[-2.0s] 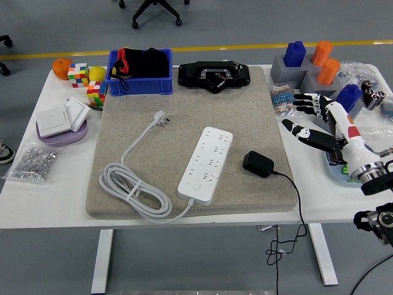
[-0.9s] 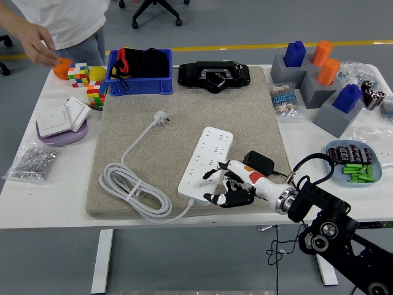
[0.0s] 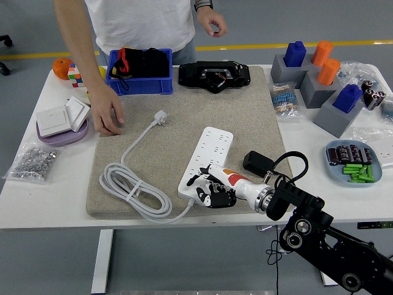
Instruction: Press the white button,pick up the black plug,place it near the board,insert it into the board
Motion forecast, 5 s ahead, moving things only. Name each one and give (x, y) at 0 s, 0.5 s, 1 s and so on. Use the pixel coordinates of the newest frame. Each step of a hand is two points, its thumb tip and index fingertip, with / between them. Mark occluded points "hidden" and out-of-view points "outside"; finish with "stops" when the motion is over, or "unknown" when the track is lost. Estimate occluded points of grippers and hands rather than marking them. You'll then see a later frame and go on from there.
white and black robot hand: (198, 189)/(188, 184) (200, 186)/(190, 183) (203, 189)/(193, 188) (206, 185)/(196, 185) (209, 183)/(199, 184) (207, 186)/(197, 187) (205, 182)/(194, 183) (206, 163)/(195, 158) (226, 160)/(226, 134) (239, 168)/(254, 127) (248, 176)/(259, 140)
human hand on the left: (122, 122)/(121, 133) (120, 132)/(115, 136) (119, 132)/(114, 137) (119, 132)/(114, 137) (119, 132)/(115, 137) (119, 132)/(114, 137) (119, 132)/(114, 137) (133, 138)/(130, 144) (184, 163)/(186, 178) (184, 170)/(186, 187) (184, 172)/(185, 187)
human hand on the right: (212, 34)/(216, 35) (192, 123)/(239, 133) (199, 136)/(239, 142) (199, 136)/(239, 142) (199, 136)/(239, 143) (199, 136)/(239, 143) (199, 136)/(239, 143) (205, 121)/(241, 128) (227, 63)/(246, 68) (211, 65)/(229, 63) (209, 65)/(226, 64)

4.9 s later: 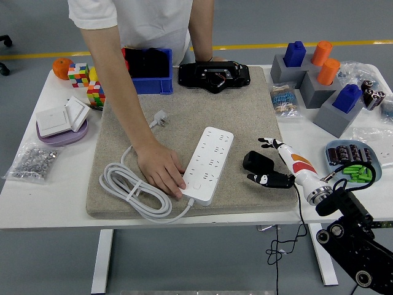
black plug adapter: (259, 164) (259, 164) (258, 164) (257, 164) (255, 157) (239, 143) (222, 144) (221, 153) (222, 158) stops
white and black robot hand: (247, 176)/(259, 140) (252, 176)/(259, 143) (252, 175)/(255, 149) (251, 174)/(253, 152) (249, 167)/(252, 144) (233, 154)/(237, 129) (217, 154)/(219, 129) (215, 163)/(217, 139) (217, 168)/(219, 144) stops

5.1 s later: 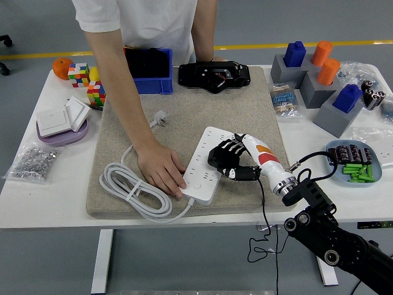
white and black robot hand: (218, 170)/(219, 146) (218, 171)/(218, 147) (218, 171)/(220, 148) (218, 172)/(219, 148) (219, 172)/(220, 148) (219, 169)/(219, 141) (220, 166)/(218, 132) (224, 167)/(224, 133) (232, 176)/(235, 154) (219, 176)/(228, 153) (209, 176)/(219, 152)

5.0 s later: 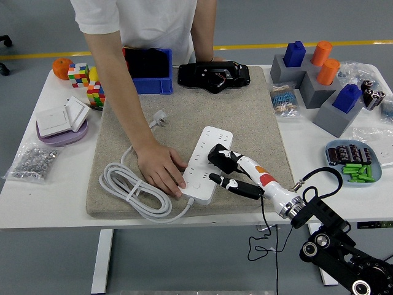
white and black robot hand: (209, 176)/(219, 152) (204, 175)/(206, 151) (199, 177)/(201, 152) (190, 180)/(192, 154) (187, 180)/(188, 155) (185, 178)/(186, 150) (205, 154)/(207, 123) (290, 139)/(303, 116) (342, 132)/(363, 114) (361, 130)/(384, 114) (365, 132)/(388, 118)
human hand on the left: (187, 165)/(185, 187) (194, 155)/(185, 187) (193, 155)/(185, 187) (192, 156)/(185, 187) (193, 157)/(185, 187) (191, 158)/(185, 187) (191, 157)/(185, 187) outside outside outside outside
human hand on the right: (209, 65)/(226, 64) (209, 65)/(226, 64) (209, 65)/(226, 64) (209, 65)/(226, 64) (209, 65)/(226, 64) (209, 65)/(226, 64) (205, 60)/(220, 60) (188, 35)/(188, 38) (112, 9)/(120, 9) outside outside

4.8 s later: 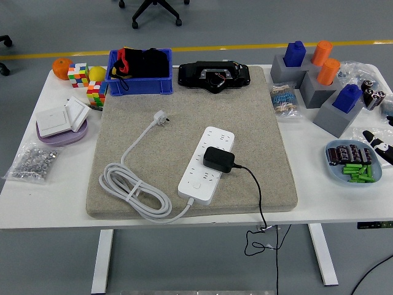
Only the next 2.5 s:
white and black robot hand: (364, 132)/(387, 117) (367, 132)/(390, 118) (371, 131)/(392, 118) (373, 130)/(392, 117) stops

